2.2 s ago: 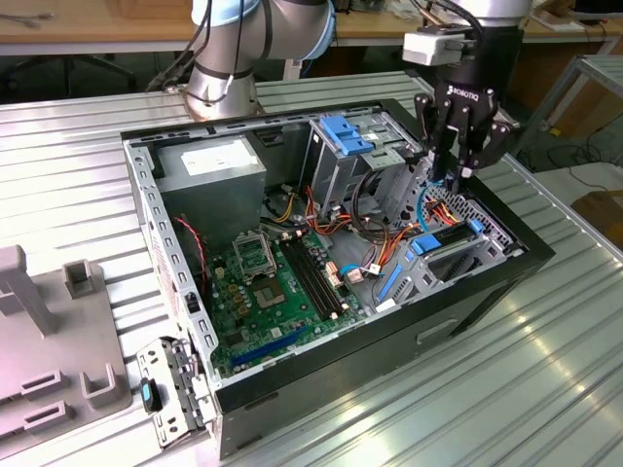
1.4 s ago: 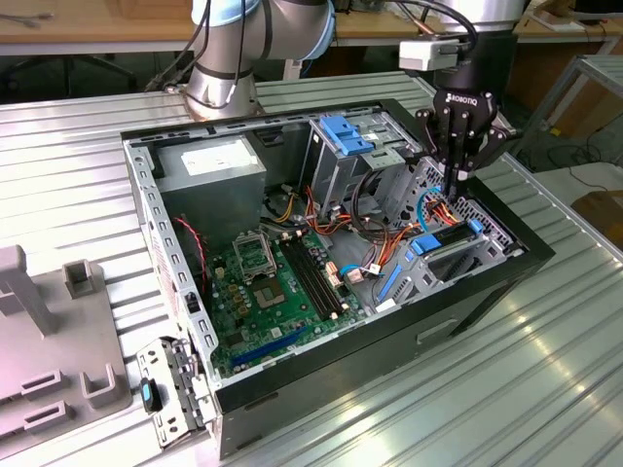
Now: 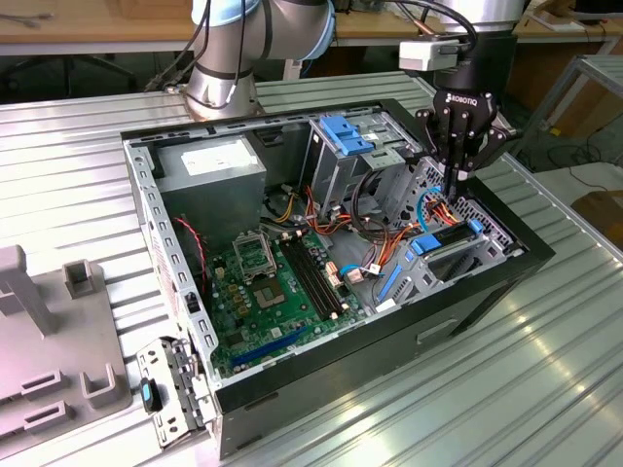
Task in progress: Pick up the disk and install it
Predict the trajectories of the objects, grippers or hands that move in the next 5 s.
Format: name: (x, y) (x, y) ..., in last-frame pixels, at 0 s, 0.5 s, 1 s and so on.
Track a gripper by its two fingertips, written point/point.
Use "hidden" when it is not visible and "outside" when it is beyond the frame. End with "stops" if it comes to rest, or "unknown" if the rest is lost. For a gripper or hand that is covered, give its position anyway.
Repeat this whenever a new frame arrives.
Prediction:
gripper: (455, 192)/(459, 194) (455, 192)/(459, 194) (450, 190)/(454, 192) (440, 186)/(444, 189) (446, 193)/(449, 196) (455, 205)/(459, 208) (450, 205)/(454, 208) (455, 213)/(459, 216) stops

